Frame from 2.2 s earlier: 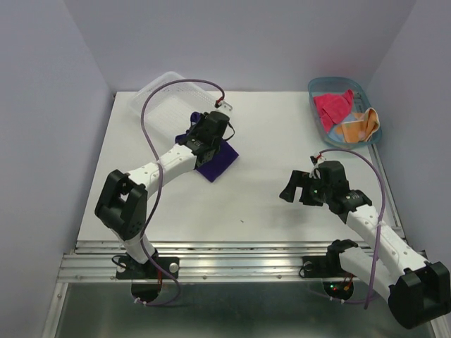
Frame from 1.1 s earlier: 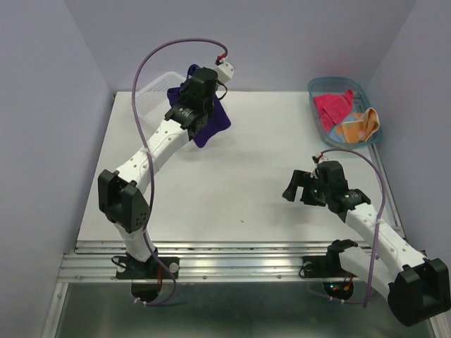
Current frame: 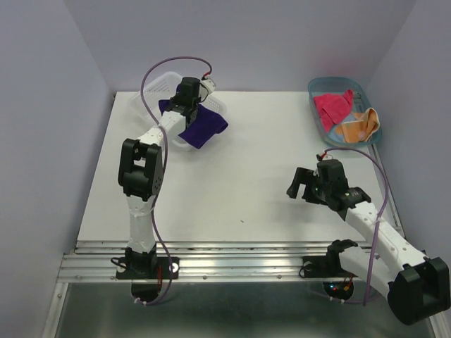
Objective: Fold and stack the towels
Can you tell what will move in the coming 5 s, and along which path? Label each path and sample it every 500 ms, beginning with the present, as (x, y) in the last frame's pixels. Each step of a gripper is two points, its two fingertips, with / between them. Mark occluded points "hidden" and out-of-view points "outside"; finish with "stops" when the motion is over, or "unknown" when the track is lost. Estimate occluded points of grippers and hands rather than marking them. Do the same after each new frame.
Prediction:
purple towel: (192, 120) (183, 120) (181, 118) stops
red towel: (333, 108) (333, 108) (333, 108) (333, 108) (333, 108) (332, 109) (330, 111) (339, 92) (324, 81) (287, 151) (271, 187)
robot's left gripper: (176, 98)/(176, 98) (174, 105)/(174, 105) (171, 101)/(171, 101) (159, 89)/(172, 103) (160, 67)/(184, 72) (203, 127)/(225, 128) (215, 138)/(236, 141) (220, 143)/(241, 146) (214, 141)/(236, 143) (204, 151)/(226, 149) (214, 185)/(234, 185)
robot's right gripper: (288, 191)/(310, 196) (290, 191)/(312, 196) (290, 191)/(312, 196) (290, 190)/(313, 195) (298, 156)/(321, 166) (332, 106)/(352, 118) (323, 107)/(340, 114) (347, 87)/(349, 87) (342, 52)/(344, 53) (294, 128)/(313, 134) (296, 179)/(316, 189)

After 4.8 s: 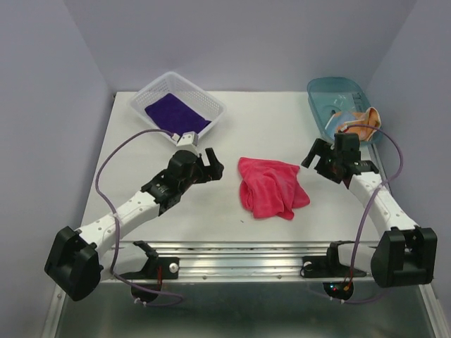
red towel: (271, 187) (271, 187) (271, 187) (270, 183) (263, 175) (247, 162) (250, 167) (269, 180) (275, 186) (273, 186) (270, 185)
robot's left gripper: (202, 168)/(223, 166) (237, 208)/(256, 213) (248, 211)/(264, 214) (252, 206)/(252, 206) (229, 164)/(229, 164) (212, 133)/(212, 133) (240, 140)/(240, 140) (286, 191)/(287, 191) (258, 178)/(280, 185) (217, 205)/(238, 204) (227, 197)/(227, 197)
robot's right gripper: (302, 164)/(322, 174) (286, 196)/(305, 205) (284, 196)/(291, 199) (286, 194)/(286, 194) (304, 139)/(304, 139) (319, 112)/(319, 112) (298, 129)/(298, 129) (336, 143)/(336, 143) (336, 150)/(343, 154) (318, 158)/(341, 170) (281, 184)/(303, 188)

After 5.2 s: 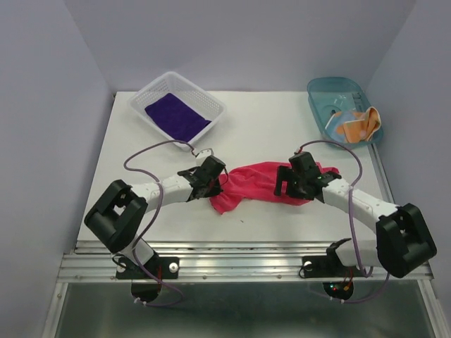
red towel: (268, 184) (266, 180) (261, 198) (264, 203) (265, 199) (271, 177) (276, 174) (277, 173) (279, 171) (276, 174) (276, 174)
robot's left gripper: (218, 190)/(218, 190) (214, 169)/(214, 169) (188, 205)/(210, 200) (190, 206)/(212, 200) (192, 200)/(213, 193) (186, 192)/(206, 184) (186, 201)/(206, 192) (187, 202)/(206, 193) (196, 203)/(215, 196) (203, 206)/(222, 200) (220, 203)/(238, 200)
robot's right gripper: (276, 192)/(298, 195) (293, 188)/(293, 188) (306, 189)/(307, 190) (283, 192)/(307, 196) (266, 191)/(289, 193) (261, 168)/(283, 164) (238, 221)/(254, 206) (251, 213)/(251, 213) (268, 179)/(268, 179) (294, 189)/(294, 189) (290, 192)/(290, 192)

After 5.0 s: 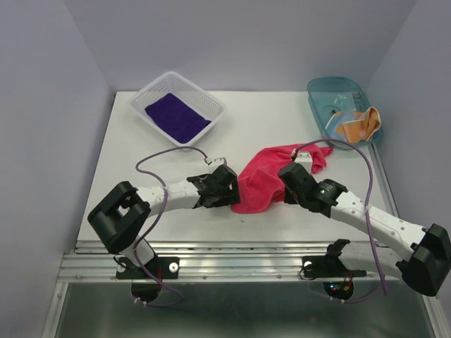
red towel: (276, 174) (276, 174) (276, 174) (275, 172) (260, 156) (229, 124) (245, 98) (259, 85) (281, 122) (274, 164) (262, 166)
robot's left gripper: (220, 203)/(238, 200) (225, 202)/(240, 201) (230, 203)/(237, 203) (232, 202)/(232, 202) (219, 113)/(219, 113) (194, 63)/(194, 63) (201, 35)/(201, 35) (229, 40)/(229, 40) (231, 78)/(231, 78) (238, 96)/(238, 96) (227, 87)/(227, 87)
robot's right gripper: (290, 192)/(290, 192) (289, 192)/(289, 192) (289, 191)/(289, 191) (290, 189)/(290, 189) (298, 135)/(298, 135) (298, 63)/(298, 63) (308, 34)/(308, 34) (309, 30)/(309, 30) (365, 51)/(365, 51) (358, 89)/(358, 89) (303, 91)/(303, 91)

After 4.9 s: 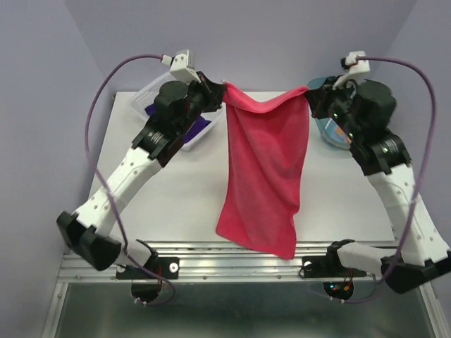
red towel: (264, 171) (255, 150) (254, 154) (254, 159) (252, 166) (252, 170) stops
robot's left gripper: (226, 86)/(226, 86) (235, 87)/(235, 87) (234, 91)/(234, 91) (223, 109)/(223, 109) (215, 138)/(215, 138) (216, 142)/(216, 142) (213, 159)/(213, 159) (215, 168)/(215, 168) (214, 170)/(214, 170) (213, 182)/(213, 182) (213, 185)/(213, 185)
robot's right gripper: (310, 89)/(310, 89) (303, 97)/(303, 97) (299, 97)/(299, 97) (294, 124)/(294, 124) (289, 143)/(289, 143) (290, 147)/(290, 147) (287, 165)/(287, 165) (287, 170)/(287, 170) (287, 176)/(287, 176) (281, 190)/(281, 190) (285, 194)/(285, 194)

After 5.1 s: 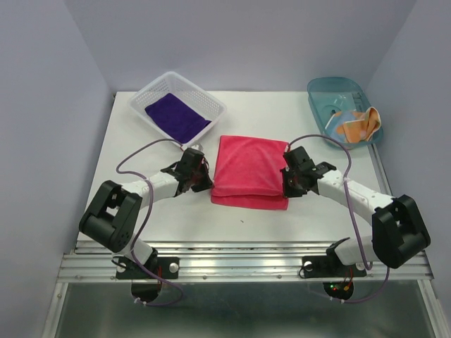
red towel: (251, 173) (251, 174) (251, 175) (251, 175) (251, 178) (254, 192) stops
robot's left gripper: (213, 186)/(213, 186) (212, 189)/(212, 189) (207, 194)/(217, 191) (211, 183)/(228, 179) (224, 196)/(240, 195) (216, 196)/(236, 194) (211, 162)/(232, 159) (211, 161)/(227, 160) (214, 159)/(227, 158) (218, 157)/(226, 156) (224, 157)/(224, 157)
robot's right gripper: (286, 195)/(286, 195) (286, 197)/(287, 197) (279, 201)/(294, 200) (267, 184)/(289, 185) (262, 197)/(282, 200) (270, 197)/(290, 200) (274, 169)/(295, 173) (278, 166)/(298, 171) (277, 164)/(298, 169) (277, 160)/(297, 163) (282, 156)/(290, 157)

